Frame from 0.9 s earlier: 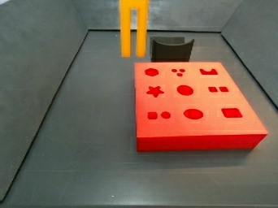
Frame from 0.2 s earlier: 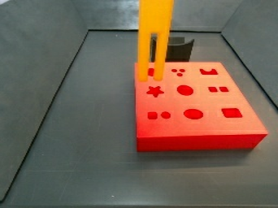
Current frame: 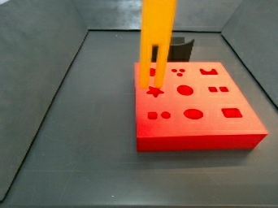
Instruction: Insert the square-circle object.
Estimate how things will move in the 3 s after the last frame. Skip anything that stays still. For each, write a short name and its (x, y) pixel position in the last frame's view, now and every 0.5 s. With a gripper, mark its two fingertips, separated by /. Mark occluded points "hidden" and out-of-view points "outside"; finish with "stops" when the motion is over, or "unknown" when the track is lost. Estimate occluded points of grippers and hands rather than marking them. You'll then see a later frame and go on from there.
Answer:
orange two-pronged peg: (157, 36) (168, 61) (177, 69) (168, 70) (164, 75) (162, 82) (160, 94)
gripper: outside (186, 30)/(157, 31) (194, 42)/(167, 43) (187, 43)/(160, 44) (185, 48)/(158, 49) (177, 52)/(151, 53) (172, 75)/(149, 76)

